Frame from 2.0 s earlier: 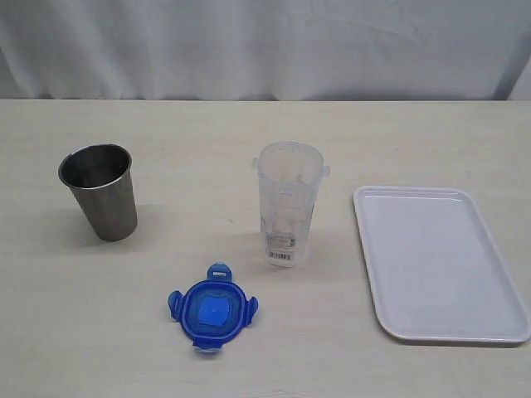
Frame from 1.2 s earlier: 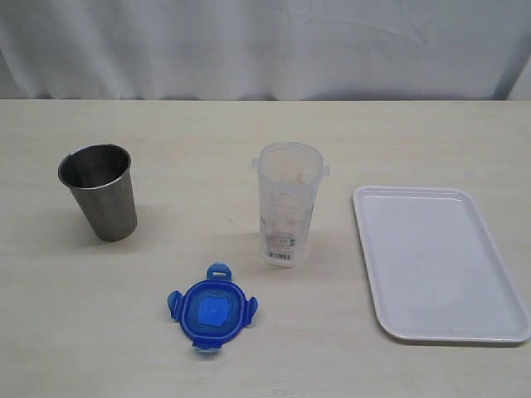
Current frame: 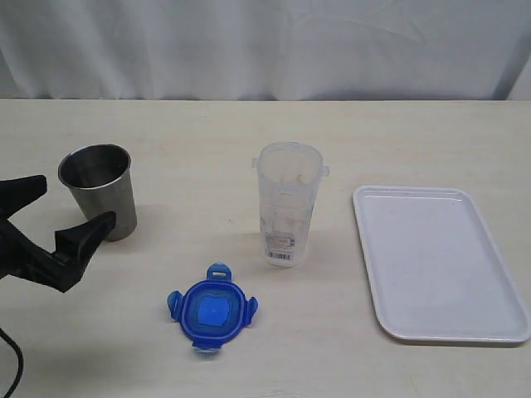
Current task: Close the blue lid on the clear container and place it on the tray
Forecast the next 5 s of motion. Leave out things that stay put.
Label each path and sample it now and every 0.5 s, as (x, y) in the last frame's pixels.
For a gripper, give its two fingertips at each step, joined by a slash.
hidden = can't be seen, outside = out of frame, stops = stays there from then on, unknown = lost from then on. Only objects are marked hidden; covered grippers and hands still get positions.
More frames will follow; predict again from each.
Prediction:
metal cup: (100, 192) (100, 192) (100, 192) (100, 192) (100, 192) (102, 193) (107, 185) (121, 142) (182, 93) (228, 84) (242, 95)
robot's left gripper: (43, 179)/(113, 216) (54, 189)/(119, 214) (76, 184)/(136, 206) (87, 180)/(144, 202) (88, 180)/(144, 202) (92, 181)/(145, 203) (106, 185)/(147, 205) (117, 125)/(158, 147) (184, 75)/(223, 103) (223, 72)/(258, 114) (236, 84)/(265, 134)

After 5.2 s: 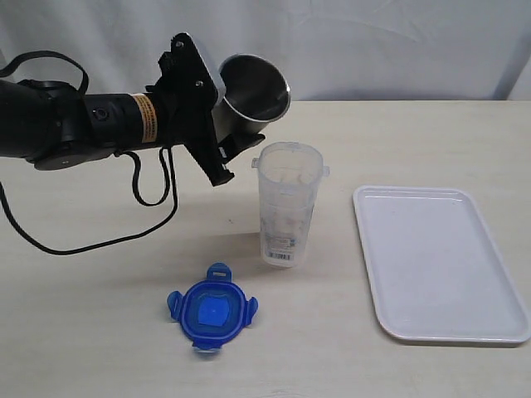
metal cup: (247, 99) (249, 102) (250, 105) (251, 106) (251, 107) (251, 108) (250, 107) (230, 90) (184, 70) (157, 70) (164, 89)
robot's left gripper: (238, 83)/(263, 136) (241, 81)/(260, 139) (241, 81)/(257, 141) (242, 81)/(255, 141) (243, 81)/(254, 142) (242, 81)/(253, 142) (242, 81)/(253, 142) (233, 82)/(260, 134) (149, 46)/(193, 67) (157, 67)/(195, 78) (163, 98)/(198, 108)

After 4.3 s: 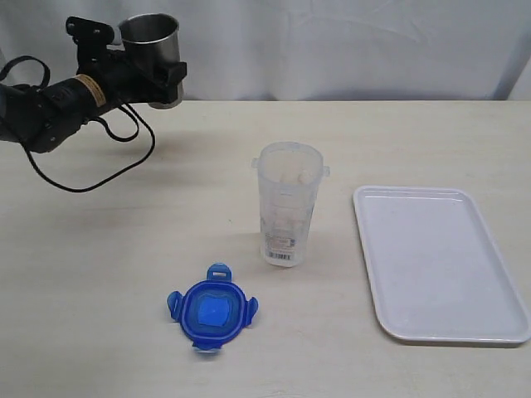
metal cup: (154, 61) (161, 80) (168, 100) (171, 109) (172, 109) (172, 109) (173, 111) (174, 113) stops
robot's left gripper: (147, 51)/(187, 64) (162, 97)/(198, 107) (165, 98)/(200, 110) (165, 93)/(202, 106) (163, 93)/(206, 110) (168, 98)/(211, 116) (171, 103)/(212, 124) (169, 105)/(204, 128) (171, 108)/(204, 133) (126, 110)/(152, 131) (95, 116)/(112, 117)

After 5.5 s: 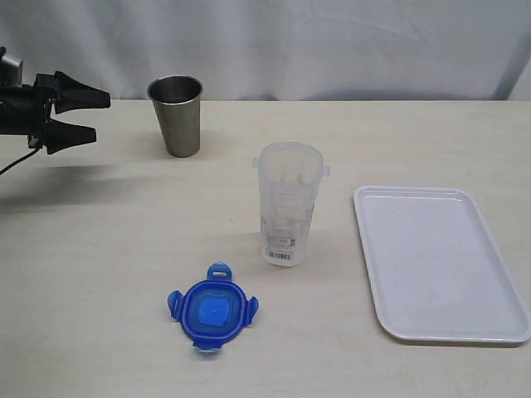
robot's left gripper: (97, 133)/(111, 99) outside/(53, 74) outside outside/(59, 191) (42, 200)/(112, 204) (72, 188)/(139, 193) (78, 214)/(146, 215) (101, 241)/(157, 241) (124, 254)/(152, 254) (161, 284)/(189, 289) (167, 291)/(195, 299)

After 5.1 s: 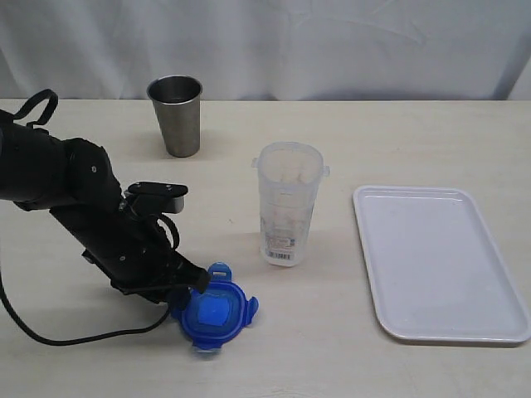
blue lid: (213, 310) (214, 310) (203, 316) (188, 280) (174, 225) (183, 150) (212, 84) (255, 64) (299, 63) (300, 60) hidden
robot's left gripper: (166, 292)/(194, 300) (166, 298)/(193, 305) (175, 300)/(185, 303) (175, 256)/(180, 258) (155, 194)/(159, 198) (156, 133)/(161, 137) (178, 35)/(184, 40) outside (288, 28)/(289, 35) (296, 20)/(297, 28) (307, 55)/(307, 62)

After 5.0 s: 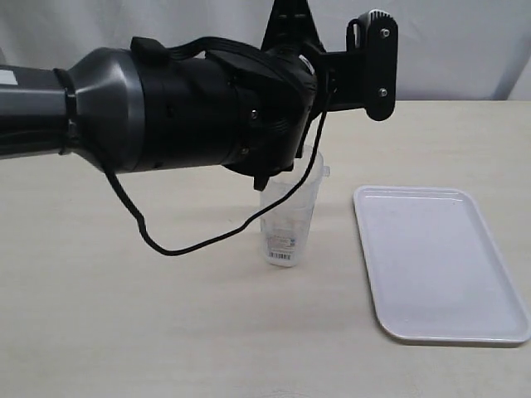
blue lid: hidden hidden hidden (300, 108) (299, 101) (286, 104) (290, 110) (291, 118) (291, 124) (297, 116) (301, 122)
robot's left gripper: (306, 54)/(306, 62) (302, 86)/(302, 93) (311, 80)/(311, 87) (323, 76)/(323, 84) (320, 72)/(320, 80) (303, 73)/(303, 80) (312, 83)/(313, 90) (311, 90)/(312, 97) (303, 105)/(304, 112) (304, 91)/(305, 98) (313, 104)/(314, 111)

